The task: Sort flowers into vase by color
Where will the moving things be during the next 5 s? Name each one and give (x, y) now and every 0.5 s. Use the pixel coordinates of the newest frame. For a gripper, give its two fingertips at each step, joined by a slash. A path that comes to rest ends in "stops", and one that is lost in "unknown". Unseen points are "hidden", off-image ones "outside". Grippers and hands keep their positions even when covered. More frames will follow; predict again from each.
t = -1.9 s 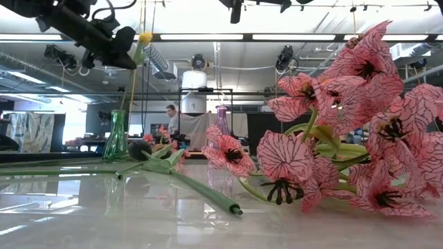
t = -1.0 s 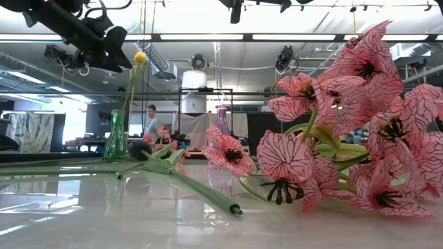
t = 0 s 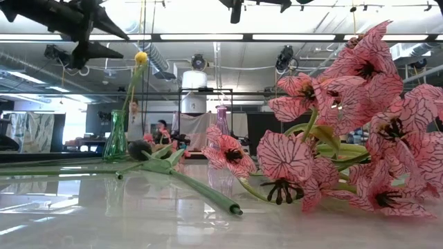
robot's left gripper: (124, 56)/(130, 38) (126, 46)/(127, 22) (134, 57)/(135, 32) (140, 55)/(140, 27) (129, 82)/(134, 56) (111, 118)/(124, 104) (76, 138)/(90, 134) (65, 146)/(79, 145) (63, 161)/(75, 161) (64, 165)/(72, 166) (64, 165)/(65, 165)

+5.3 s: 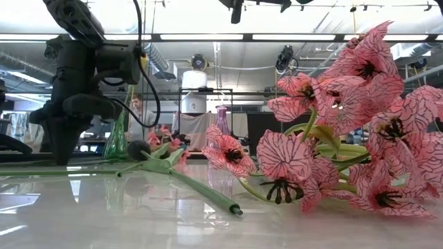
sprig of small pink flowers: (133, 149) (136, 143) (149, 117) (165, 88) (180, 60) (184, 36) (184, 15) (183, 7) (196, 3) (212, 5) (226, 14)
robot's left gripper: (61, 165)/(61, 165) (71, 149)/(72, 149) (95, 128)/(96, 128) (139, 97)/(139, 97) (175, 64)/(175, 63) (186, 42)/(186, 41) (189, 29)/(189, 29) (188, 21)/(188, 21) (198, 19)/(198, 19) (214, 32)/(215, 32) (227, 50)/(227, 50)
robot's right gripper: outside outside outside outside outside outside outside outside outside/(242, 7) (254, 26)/(252, 38) (258, 42)/(259, 53)

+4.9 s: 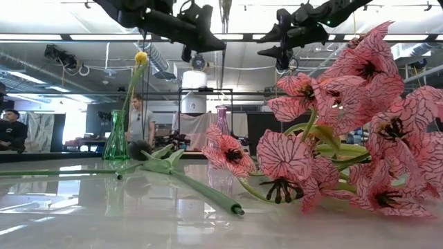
sprig of small pink flowers: (225, 12) (228, 22) (230, 28) (230, 28) (230, 29) (231, 26) (232, 24) (232, 33) (233, 42) (233, 50) (234, 59)
robot's left gripper: (225, 47)/(225, 47) (229, 57)/(229, 57) (227, 62)/(228, 62) (227, 62)/(227, 62) (226, 62)/(227, 62) (227, 59)/(228, 59) (229, 59)/(229, 59) (227, 68)/(228, 68) (227, 68)/(227, 68) (226, 74)/(226, 74) (225, 75)/(227, 73)
robot's right gripper: (257, 41)/(258, 52) (259, 50)/(261, 60) (260, 57)/(264, 65) stops

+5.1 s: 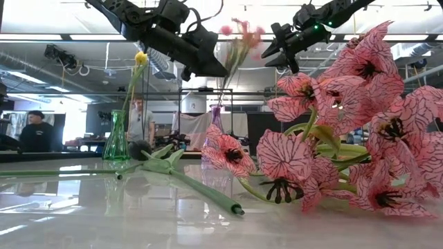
robot's left gripper: (224, 75)/(227, 73) (223, 79)/(226, 77) (218, 82)/(224, 77) (205, 92)/(213, 85) (187, 103)/(196, 92) (160, 111)/(172, 98) (155, 109)/(171, 96) (166, 106)/(185, 93) (148, 115)/(170, 107) (133, 131)/(157, 127) (143, 150)/(167, 147)

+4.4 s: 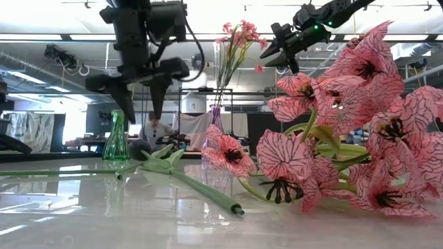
robot's left gripper: (135, 125)/(158, 120) (142, 147)/(166, 144) (141, 155)/(166, 153) (140, 155)/(165, 153) (157, 154)/(182, 148) (151, 154)/(176, 150) (137, 155)/(163, 153) (132, 158)/(160, 156) (129, 167)/(158, 166) (138, 167)/(158, 166) (151, 166)/(153, 166)

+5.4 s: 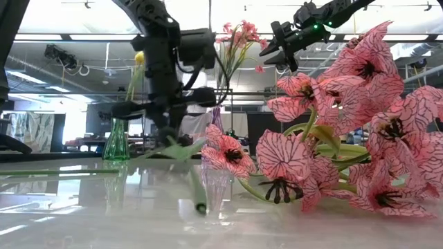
dark round flower with leafy green stem: (183, 158) (184, 148) (181, 151) (162, 170) (157, 174) (156, 174) (156, 175) (155, 175) stops
robot's left gripper: (174, 150)/(174, 150) (182, 137)/(184, 137) (175, 138)/(179, 137) (160, 142)/(174, 142) (156, 157)/(171, 158) (161, 157)/(169, 157) (159, 157)/(175, 157) (158, 157)/(175, 157) (156, 157)/(174, 157) (158, 166)/(171, 167) (169, 161)/(169, 161)

